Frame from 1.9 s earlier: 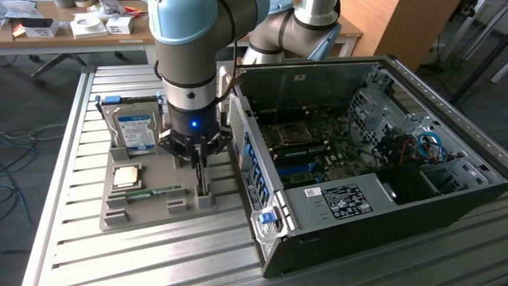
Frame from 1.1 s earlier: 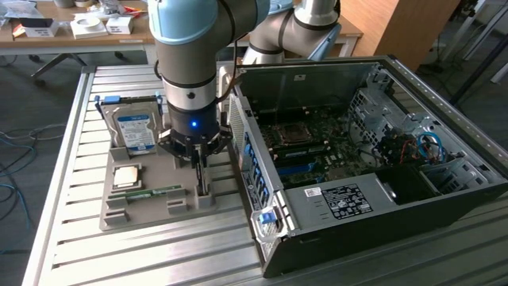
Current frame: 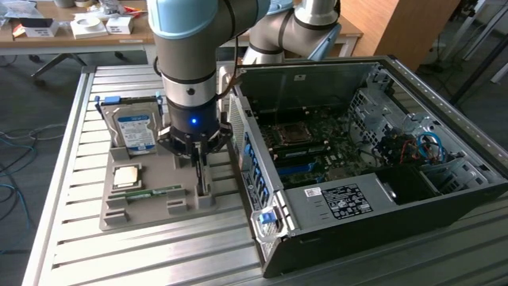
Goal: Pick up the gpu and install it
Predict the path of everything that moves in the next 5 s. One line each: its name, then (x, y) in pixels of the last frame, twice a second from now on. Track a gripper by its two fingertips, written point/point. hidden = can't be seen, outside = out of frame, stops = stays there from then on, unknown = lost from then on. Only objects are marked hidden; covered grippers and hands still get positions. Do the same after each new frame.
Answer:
graphics card with black fan: (199, 160) (199, 156) (198, 153) (198, 149) (198, 146) (198, 142) (198, 138) (197, 133) (197, 128) (197, 124) (197, 119)
gripper: (203, 163)/(195, 164) (203, 158)/(194, 159) (203, 155)/(194, 156) (203, 152)/(194, 152) (202, 148)/(194, 149) (202, 144)/(193, 145) (202, 140)/(193, 141) (202, 135)/(193, 136) (202, 130)/(192, 131) (201, 125)/(192, 126) (201, 120)/(191, 121)

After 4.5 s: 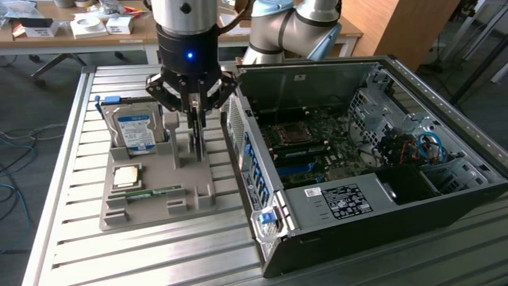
graphics card with black fan: (197, 124) (197, 119) (197, 114) (196, 109) (196, 103) (195, 98) (195, 93) (195, 89) (195, 86) (195, 83) (195, 80)
gripper: (201, 125)/(192, 126) (201, 120)/(191, 121) (201, 115)/(191, 115) (201, 109)/(190, 110) (201, 104)/(190, 105) (200, 99)/(190, 99) (200, 93)/(189, 93) (200, 86)/(189, 87) (200, 80)/(188, 81) stops

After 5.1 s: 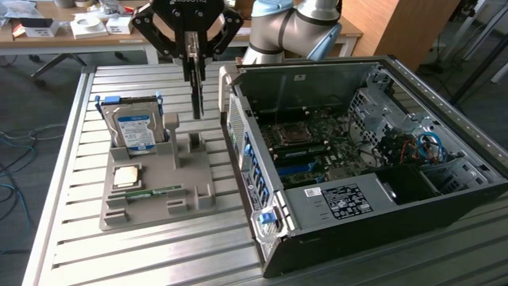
graphics card with black fan: (194, 79) (202, 79) (211, 78) (222, 77) (233, 77) (245, 76) (258, 75) (271, 74) (284, 74) (297, 73) (310, 71)
gripper: (200, 79)/(188, 79) (206, 78)/(194, 79) (215, 77)/(204, 78) (225, 77)/(214, 77) (236, 76)/(225, 76) (249, 75)/(238, 75) (261, 74)/(251, 74) (274, 73)/(264, 73) (287, 72)/(278, 72) (300, 71)/(291, 71) (312, 70)/(303, 70)

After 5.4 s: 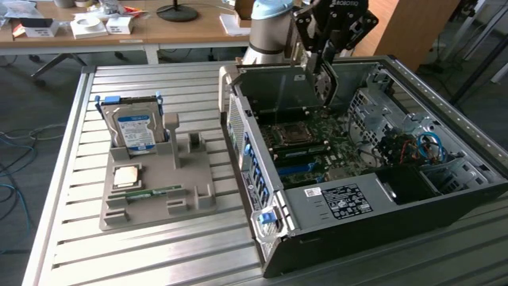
graphics card with black fan: (319, 71) (329, 70) (339, 69) (347, 69) (354, 68) (358, 68) (361, 68) (364, 68) (366, 69) stops
gripper: (322, 69)/(313, 69) (333, 68)/(324, 68) (343, 67)/(335, 68) (352, 66)/(344, 67) (361, 66)/(352, 66) (363, 66)/(355, 66) (365, 65)/(357, 66) (371, 65)/(363, 65) (373, 65)/(365, 65) (375, 66)/(367, 66) (374, 69)/(366, 69)

